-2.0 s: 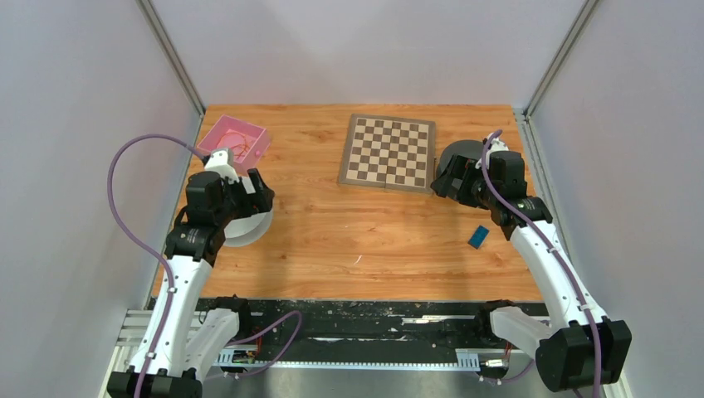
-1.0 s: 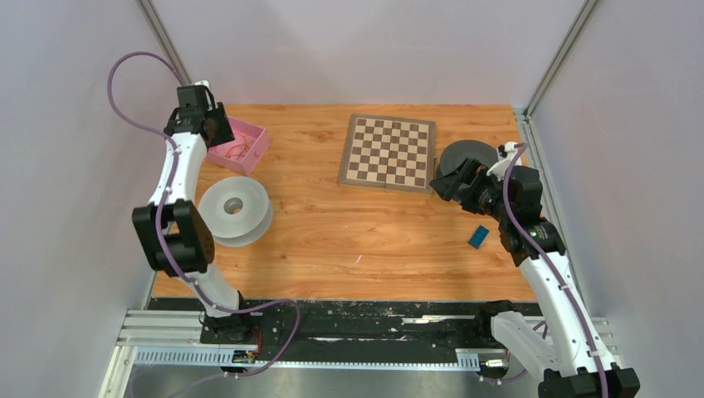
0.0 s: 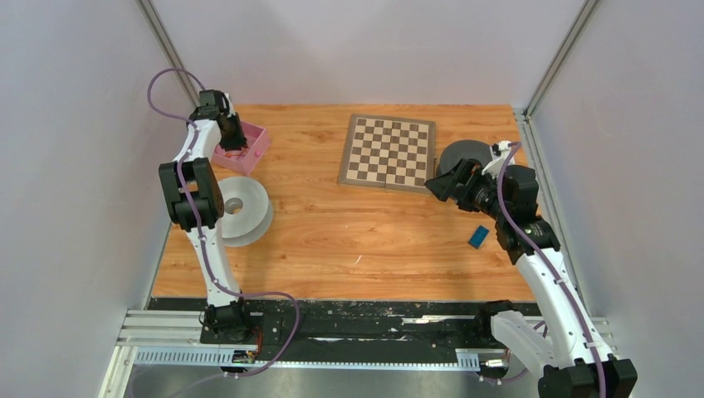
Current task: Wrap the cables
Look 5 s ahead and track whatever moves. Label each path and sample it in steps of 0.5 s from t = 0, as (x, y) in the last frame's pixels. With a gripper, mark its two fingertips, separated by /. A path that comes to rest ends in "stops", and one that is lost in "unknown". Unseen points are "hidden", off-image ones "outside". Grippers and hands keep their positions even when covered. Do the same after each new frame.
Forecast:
thin yellow cable: (236, 144) (232, 130) (225, 104) (248, 85) (277, 100) (295, 173) (297, 197) stops
robot's left gripper: (242, 148)/(246, 146) (238, 136)/(238, 136) (212, 81)/(212, 81) (223, 47)/(223, 47) (245, 60)/(245, 60) (289, 150)/(289, 150) (302, 179)/(302, 179) stops
robot's right gripper: (426, 182)/(448, 190) (426, 181)/(448, 189) (426, 177)/(447, 186) (427, 175)/(448, 183) (429, 171)/(451, 179) (434, 172)/(457, 182) (465, 172)/(488, 188) (502, 175)/(514, 190) (496, 177)/(503, 191) (491, 175)/(494, 185) (495, 172)/(495, 179)

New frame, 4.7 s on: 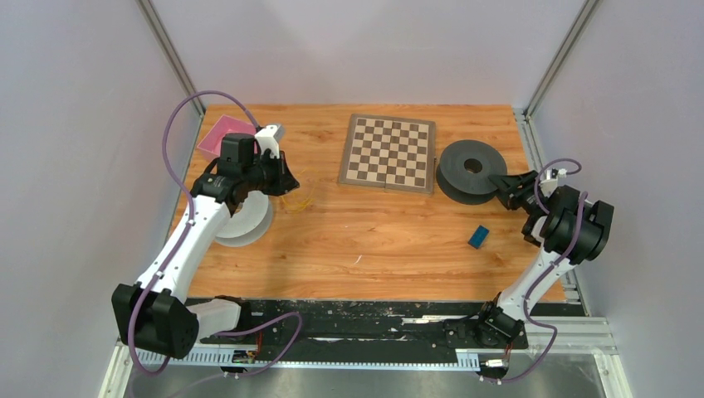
dark grey spool: (471, 171) (471, 170) (472, 169) (455, 160) (430, 159) (383, 195) (368, 209) (368, 210) (368, 212) (367, 215) (366, 219)
robot's right gripper: (492, 174)/(493, 183) (496, 171)/(495, 178) (495, 172)/(495, 173) (510, 144)/(510, 144) (428, 150)/(429, 150) (385, 186)/(385, 186) (366, 188)/(367, 188) (360, 190)/(371, 198) (357, 190)/(369, 198) (358, 184)/(371, 193) (359, 183)/(369, 189)

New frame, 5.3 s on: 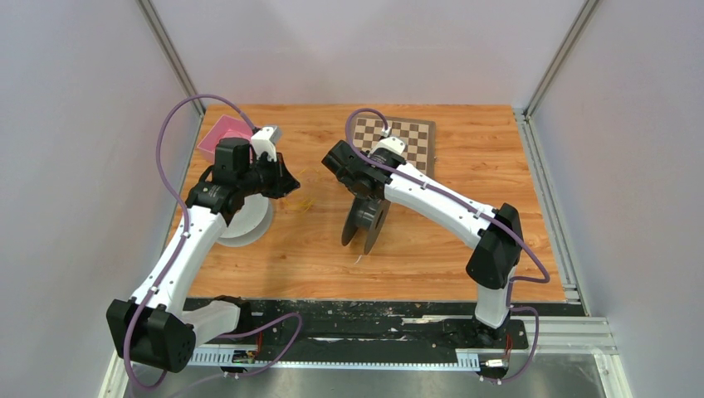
thin yellow cable: (299, 202) (299, 202) (299, 202) (298, 200) (304, 186) (324, 144) (332, 153) (352, 164) (390, 162) (395, 173) (395, 181)
dark grey spool: (365, 221) (364, 223) (363, 224) (363, 224) (363, 225) (362, 227) (360, 231) (358, 236) (356, 242) (353, 248) (349, 256)
robot's left gripper: (300, 184)/(300, 184) (300, 184)/(300, 184) (300, 184)/(300, 184) (300, 184)/(300, 184) (302, 161)/(302, 161) (305, 132)/(305, 132) (314, 134)/(314, 134) (302, 129)/(315, 134) (318, 138)/(326, 148) (361, 157)/(364, 172) (376, 170)/(376, 183)
robot's right gripper: (361, 184)/(366, 187) (362, 184)/(364, 185) (360, 183)/(367, 187) (360, 181)/(368, 186) (363, 151)/(379, 152) (331, 165)/(347, 143) (306, 168)/(317, 145) (355, 117)/(356, 116) (398, 105)/(398, 105) (385, 125)/(385, 125) (384, 130)/(384, 130)

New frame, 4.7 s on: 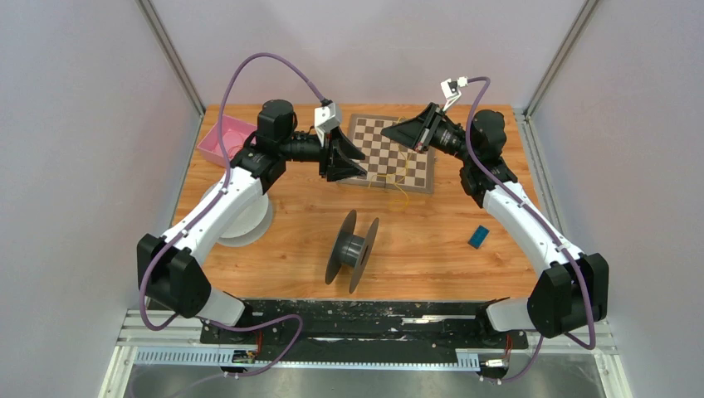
thin yellow cable: (396, 176) (394, 184) (393, 191) (388, 205) (379, 211) (374, 215) (372, 217) (369, 219) (366, 223) (361, 228) (357, 236)
dark grey spool: (352, 251) (348, 258) (344, 266) (341, 274) (338, 283) (336, 289) stops
robot's left gripper: (366, 159)/(368, 173) (381, 180)/(381, 191) (379, 183)/(379, 183) (361, 169)/(361, 169) (362, 170)/(362, 170) (363, 174)/(363, 174) (358, 174)/(358, 174) (354, 170)/(354, 170) (347, 177)/(355, 185) (333, 189)/(345, 206) (325, 206)/(336, 225)
robot's right gripper: (382, 130)/(383, 130) (383, 130)/(383, 131) (387, 142)/(388, 142) (401, 164)/(411, 163) (386, 180)/(393, 154) (368, 181)/(371, 154) (366, 171)/(367, 167) (364, 170)/(364, 169) (365, 176)/(365, 176) (353, 203)/(353, 202) (352, 221)/(352, 220)

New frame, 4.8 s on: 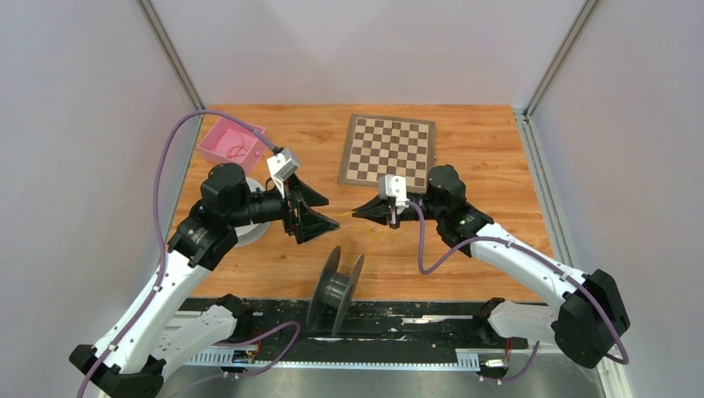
thin yellow cable: (359, 231) (355, 243) (350, 255) (346, 260) (341, 263) (341, 262) (343, 259) (345, 256) (347, 255) (346, 254) (342, 251)
robot's left gripper: (329, 202)/(339, 224) (321, 222)/(333, 237) (318, 240)/(331, 250) (319, 246)/(331, 256) (319, 249)/(331, 258) (320, 253)/(331, 262) (324, 253)/(336, 263) (327, 259)/(341, 267) (327, 262)/(338, 268) (331, 265)/(333, 266) (330, 264)/(330, 264)
robot's right gripper: (351, 214)/(351, 213) (354, 232)/(354, 231) (354, 256)/(353, 255) (352, 252)/(352, 251) (354, 256)/(353, 255) (349, 252)/(349, 251) (348, 251)/(347, 250) (348, 251)/(348, 250) stops

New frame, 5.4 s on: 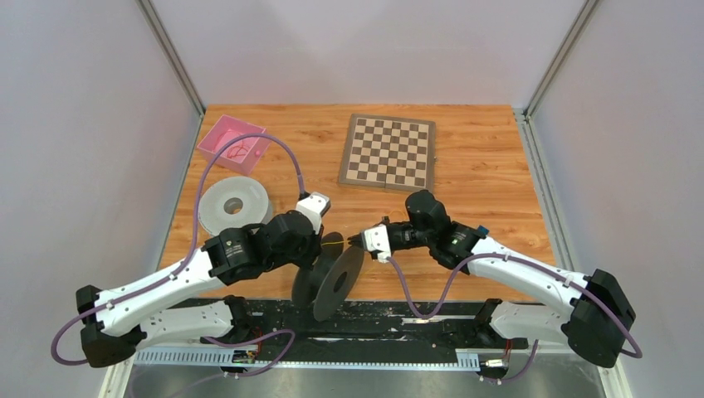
thin yellow cable: (334, 245) (322, 232) (310, 225) (299, 218) (288, 211) (285, 205) (282, 198) (292, 196) (296, 197) (293, 199) (293, 209)
dark grey spool: (328, 276) (313, 258) (309, 250) (304, 241) (300, 233) (300, 227) (302, 217) (290, 192) (284, 179) (284, 173) (288, 189)
robot's left gripper: (321, 249)/(321, 249) (303, 232)/(303, 232) (287, 219)/(287, 219) (285, 215)/(285, 215) (285, 212)/(285, 212) (282, 207)/(282, 207) (280, 199)/(280, 199) (264, 174)/(264, 174) (259, 159)/(259, 159) (255, 157)/(255, 157) (267, 181)/(267, 181)
robot's right gripper: (348, 243)/(348, 241) (352, 221)/(357, 205) (350, 224)/(359, 210) (343, 243)/(352, 226) (334, 256)/(339, 235) (328, 255)/(333, 233) (318, 252)/(321, 237) (336, 249)/(337, 249) (317, 271)/(317, 270) (311, 283)/(311, 282) (291, 257)/(291, 256)

